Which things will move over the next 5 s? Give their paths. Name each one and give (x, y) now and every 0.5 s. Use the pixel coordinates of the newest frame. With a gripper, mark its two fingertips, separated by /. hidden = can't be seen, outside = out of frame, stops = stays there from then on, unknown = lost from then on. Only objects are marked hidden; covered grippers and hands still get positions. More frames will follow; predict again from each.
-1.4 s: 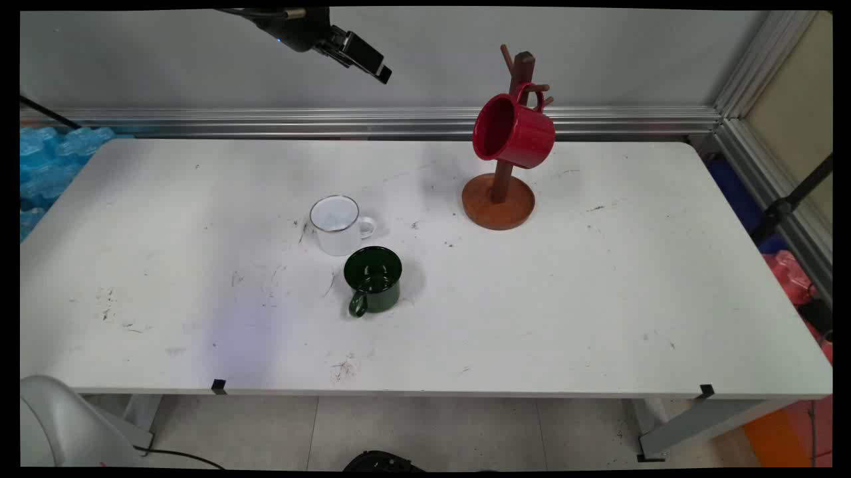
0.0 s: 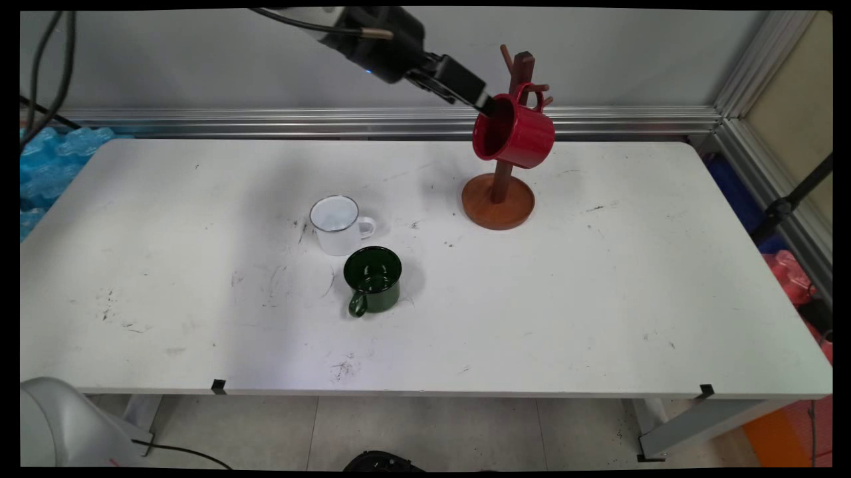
red mug: (515, 130) (515, 130) (514, 130) (513, 130) (514, 131) (519, 134) (522, 132) (528, 124) (527, 123) (519, 128) (471, 136)
robot gripper: (491, 108)/(473, 102) (527, 123)/(507, 119) (549, 132)/(526, 128) (558, 140)/(531, 132) (552, 146)/(535, 137) (547, 144)/(537, 139) (547, 140)/(540, 136) (554, 134)/(547, 130) (554, 133)/(548, 129) (547, 138)/(540, 134) (494, 147)/(488, 142)

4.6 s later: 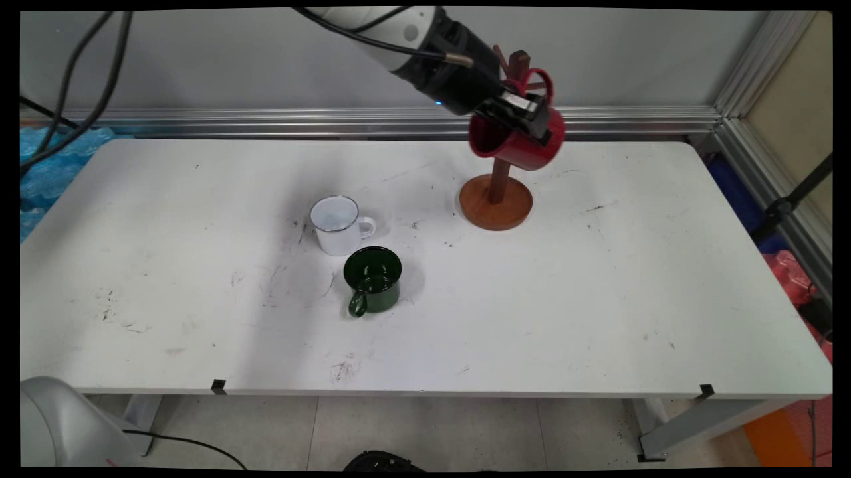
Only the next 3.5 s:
red mug: (517, 129) (459, 137) (402, 145) (388, 153) (386, 164) (391, 179) (395, 193) (396, 202)
robot gripper: (545, 139)/(539, 135) (481, 149)/(476, 144) (420, 161)/(416, 155) (408, 168)/(403, 163) (407, 179)/(402, 174) (411, 194)/(406, 188) (416, 208)/(410, 202) (419, 218)/(412, 212)

